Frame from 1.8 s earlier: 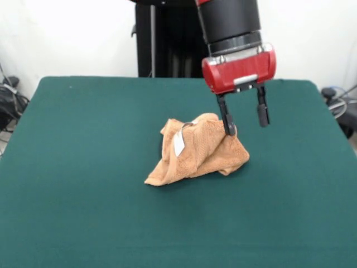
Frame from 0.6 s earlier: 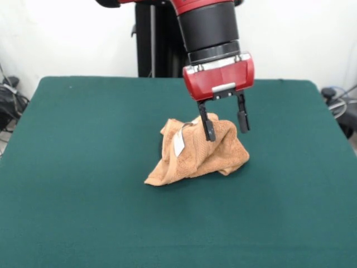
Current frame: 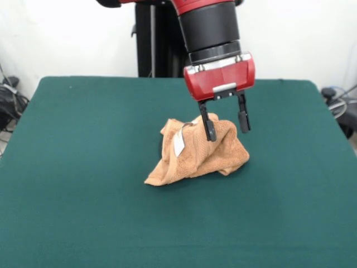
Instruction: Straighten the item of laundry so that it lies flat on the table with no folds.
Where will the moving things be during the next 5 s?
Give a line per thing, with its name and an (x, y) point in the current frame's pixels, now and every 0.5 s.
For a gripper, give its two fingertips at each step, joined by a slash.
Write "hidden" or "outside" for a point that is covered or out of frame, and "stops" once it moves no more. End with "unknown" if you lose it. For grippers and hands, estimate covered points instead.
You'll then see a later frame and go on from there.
gripper: (245, 132)/(221, 139) (246, 135)/(223, 142) (243, 136)/(219, 142) (226, 138)/(202, 144) (229, 137)/(206, 144) (235, 128)/(212, 135) (232, 124)/(209, 130) (212, 127)/(212, 127) (212, 127)/(212, 127) (213, 127)/(213, 127) (227, 124)/(204, 130)

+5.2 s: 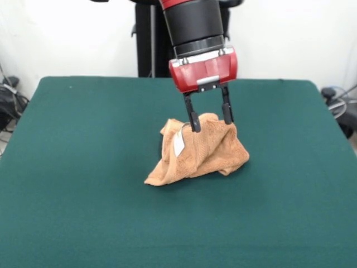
gripper: (229, 123)/(205, 130) (233, 128)/(211, 135) (237, 132)/(217, 139) (221, 137)/(221, 137) (221, 137)/(221, 137) (225, 138)/(225, 138) (240, 136)/(221, 143) (240, 136)/(221, 143) (236, 134)/(216, 142) (229, 132)/(209, 140) (209, 138)/(189, 143)

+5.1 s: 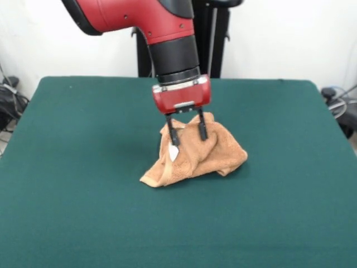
gripper: (202, 141)/(181, 145) (189, 144)/(168, 146) (188, 130)/(166, 132) (192, 128)/(169, 132) (202, 129)/(180, 133) (205, 131)/(184, 135) (216, 138)/(196, 143) (224, 147)/(216, 150) (230, 149)/(230, 149) (224, 127)/(224, 127) (219, 115)/(212, 117)

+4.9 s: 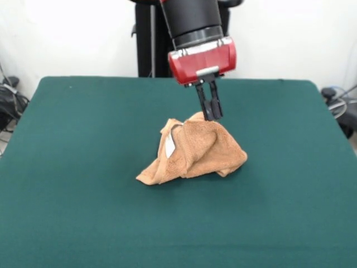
gripper: (217, 118)/(217, 118) (230, 111)/(206, 119) (252, 100)/(228, 107) (255, 94)/(230, 98) (226, 101)/(203, 102) (224, 102)/(202, 101) (229, 97)/(207, 95) (223, 97)/(202, 94) (240, 85)/(219, 80) (238, 87)/(217, 82) (180, 115)/(163, 108)

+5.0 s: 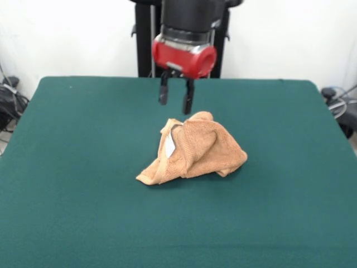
gripper: (181, 114)/(163, 107) (182, 125)/(166, 117) (183, 125)/(167, 118) (180, 125)/(164, 118) (181, 125)/(165, 117) (184, 120)/(167, 113) (189, 118)/(171, 111) (205, 118)/(186, 111) (207, 117)/(188, 110) (188, 124)/(171, 117) (197, 123)/(180, 116)

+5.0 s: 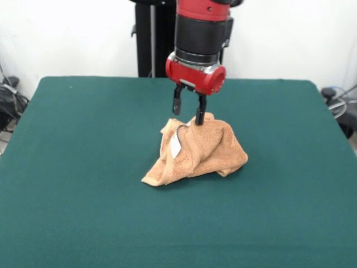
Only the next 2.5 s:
gripper: (200, 122)/(182, 115) (214, 115)/(196, 108) (212, 123)/(194, 116) (212, 124)/(194, 117) (212, 127)/(193, 120) (211, 131)/(193, 124)

